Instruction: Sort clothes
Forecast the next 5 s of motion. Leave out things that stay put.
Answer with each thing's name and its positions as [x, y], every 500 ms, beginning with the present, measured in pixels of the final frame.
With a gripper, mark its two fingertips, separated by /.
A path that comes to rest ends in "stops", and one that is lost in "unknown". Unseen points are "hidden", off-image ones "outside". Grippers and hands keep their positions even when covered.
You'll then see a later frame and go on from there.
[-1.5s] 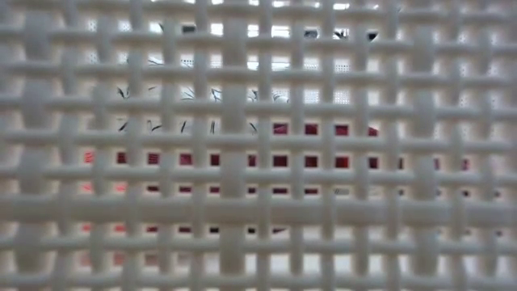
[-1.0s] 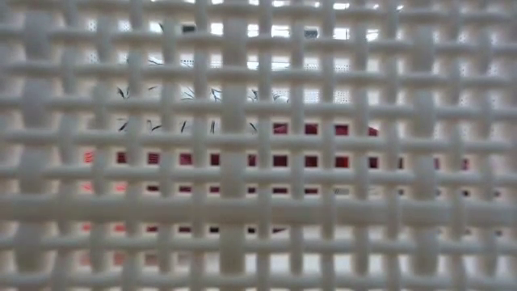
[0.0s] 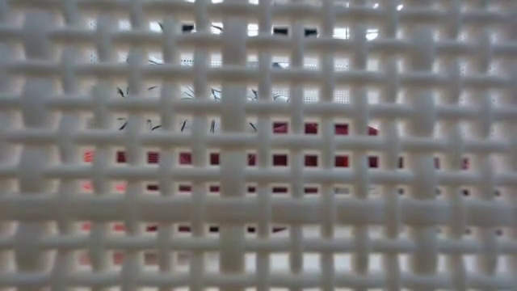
white woven plastic basket: [258, 145] [254, 144] [250, 143] stops

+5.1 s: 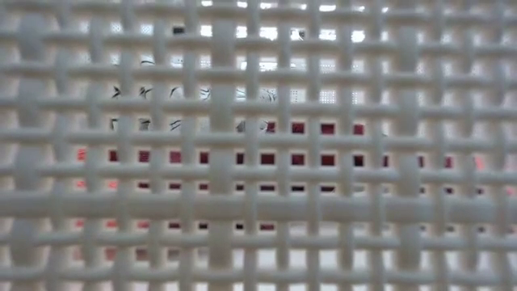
white woven plastic basket: [248, 143] [248, 143] [248, 143] [248, 143] [267, 145] [275, 145] stops

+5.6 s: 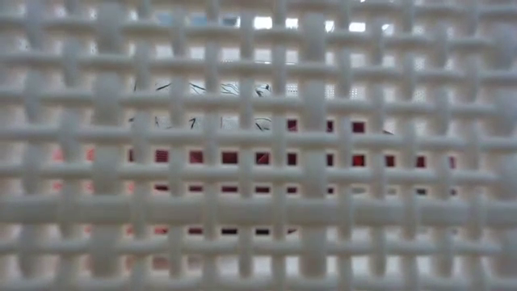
white woven plastic basket: [275, 145] [275, 145] [275, 145] [275, 145] [275, 145] [275, 145] [275, 145] [274, 144] [270, 142] [266, 140] [263, 139]

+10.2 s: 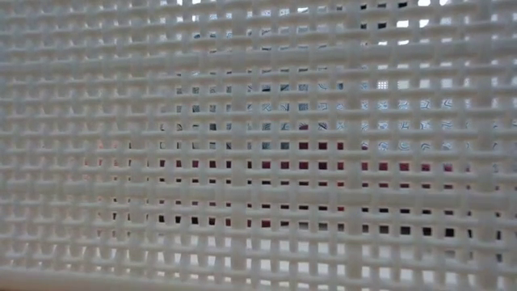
white woven plastic basket: [263, 139] [263, 139] [263, 139] [259, 140] [247, 121] [235, 87] [248, 95] [277, 91] [305, 88] [262, 93] [266, 105]
blue plaid garment: hidden hidden hidden hidden hidden hidden hidden hidden [469, 13] [437, 19] [451, 22]

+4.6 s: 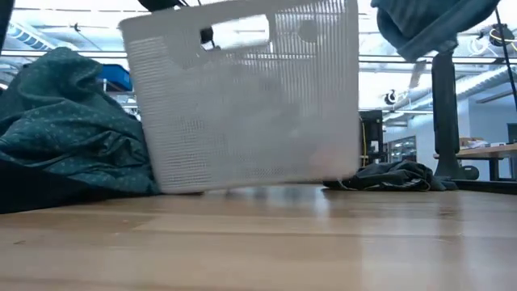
white woven plastic basket: [246, 96] [271, 107] [269, 107] stops
blue plaid garment: [430, 21] [456, 23] [454, 25] [452, 27] [452, 29] [460, 28] [466, 38] [460, 90] [451, 127] [444, 140] [446, 145]
left gripper: [204, 74]/[210, 70] [205, 78]/[212, 75] [197, 73]/[209, 69] [189, 67]/[207, 62] [183, 63]/[205, 57] outside outside outside outside outside outside

